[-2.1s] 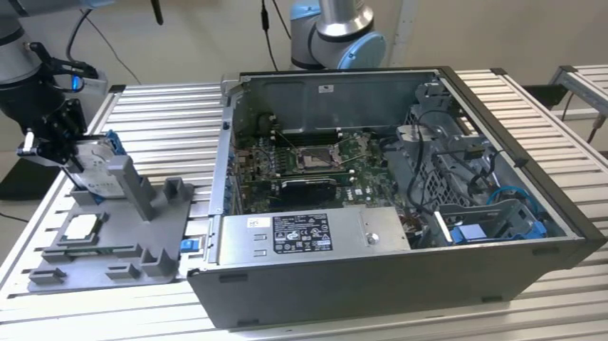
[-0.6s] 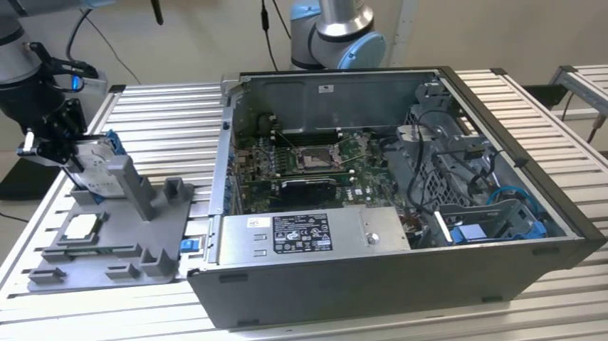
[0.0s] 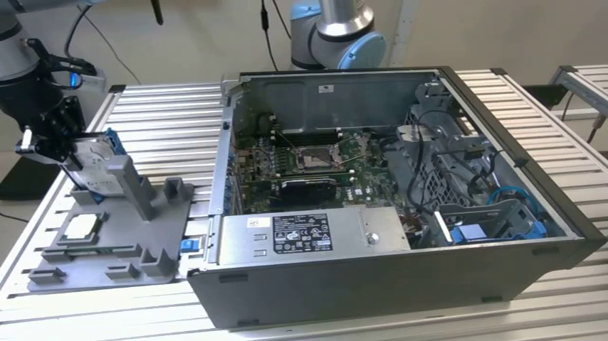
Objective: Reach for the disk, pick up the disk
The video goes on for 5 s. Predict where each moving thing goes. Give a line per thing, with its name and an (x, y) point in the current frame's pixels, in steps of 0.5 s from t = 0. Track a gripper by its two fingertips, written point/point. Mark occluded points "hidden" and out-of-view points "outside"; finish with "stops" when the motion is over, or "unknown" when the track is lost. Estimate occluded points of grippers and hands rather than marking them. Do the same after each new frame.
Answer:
hard disk in blue caddy: (100, 167) (98, 163) (95, 160) (93, 157) (91, 155) (90, 152) (88, 150) (86, 148) (85, 145) (83, 143) (82, 141)
gripper: (78, 168)/(78, 168) (76, 164)/(76, 164) (74, 161)/(74, 161) (72, 159)/(72, 159) (70, 157)/(70, 157) (68, 154)/(68, 154) (66, 152)/(66, 152) (65, 150)/(65, 150) (63, 147)/(63, 147) (61, 145)/(61, 145) (60, 143)/(60, 143)

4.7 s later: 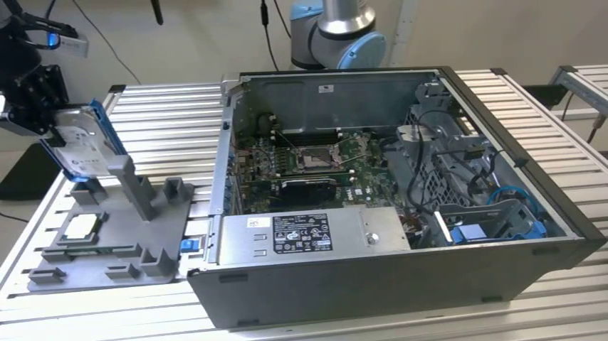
hard disk in blue caddy: (83, 142) (81, 140) (80, 137) (79, 135) (77, 133) (74, 129) (72, 126) (69, 122) (66, 118) (63, 114) (60, 110)
gripper: (61, 144)/(61, 144) (59, 142)/(59, 142) (58, 140)/(58, 140) (56, 138)/(56, 138) (54, 135)/(54, 135) (51, 131)/(51, 131) (49, 129)/(49, 129) (47, 125)/(47, 125) (44, 121)/(44, 121) (41, 117)/(41, 117) (38, 113)/(38, 113)

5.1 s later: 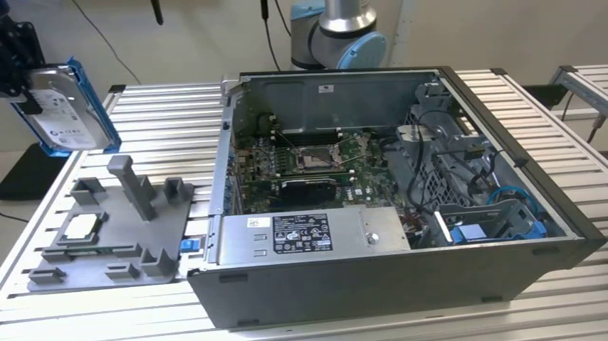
hard disk in blue caddy: (60, 109) (57, 104) (54, 99) (51, 95) (48, 89) (44, 83) (40, 77) (36, 71) (32, 66) (27, 57) (21, 48)
gripper: (37, 112)/(37, 112) (34, 107)/(34, 107) (30, 102)/(30, 102) (26, 97)/(26, 97) (22, 91)/(22, 91) (18, 86)/(18, 86) (14, 80)/(14, 80) (10, 75)/(10, 75) (5, 68)/(5, 68) outside outside

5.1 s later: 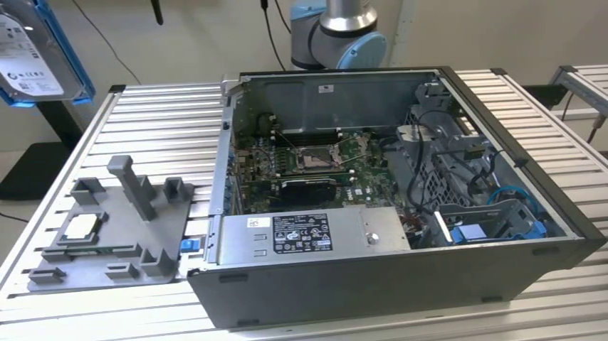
hard disk in blue caddy: (20, 46) (15, 38) (11, 32) (10, 29) (9, 28) (11, 28) (16, 28) (23, 27) (29, 27) (37, 27) (47, 27)
gripper: outside outside outside outside outside outside outside outside outside (5, 26)/(5, 26) (15, 26)/(15, 26)

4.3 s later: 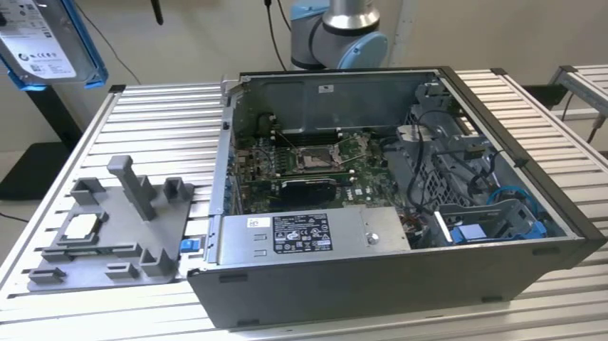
hard disk in blue caddy: (33, 27) (43, 27) (52, 27) (62, 26) (71, 26) (82, 25) (94, 25) (106, 24) (119, 24) (131, 24) (143, 23)
gripper: (2, 26)/(2, 26) (10, 26)/(10, 26) (22, 26)/(22, 26) (33, 25)/(33, 25) (44, 25)/(44, 25) (55, 24)/(55, 24) (68, 24)/(68, 24) (80, 23)/(80, 23) (94, 23)/(94, 23) (108, 22)/(108, 22) (121, 22)/(121, 22)

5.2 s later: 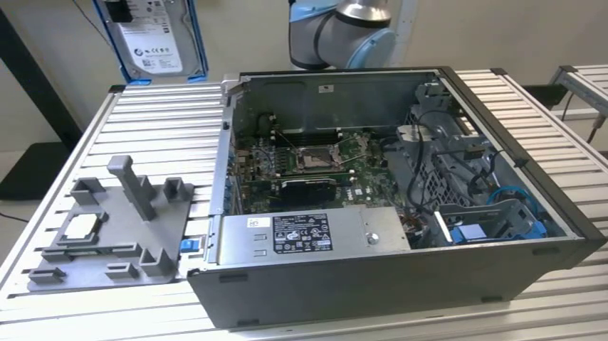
hard disk in blue caddy: (148, 23) (161, 22) (174, 22) (187, 21) (201, 21) (214, 20) (228, 19) (241, 19) (255, 18) (268, 18) (281, 17)
gripper: (126, 22)/(126, 22) (139, 21)/(139, 21) (153, 21)/(153, 21) (167, 20)/(167, 20) (180, 20)/(180, 20) (194, 19)/(194, 19) (207, 19)/(207, 19) (221, 18)/(221, 18) (235, 18)/(235, 18) (248, 17)/(248, 17) (261, 17)/(261, 17)

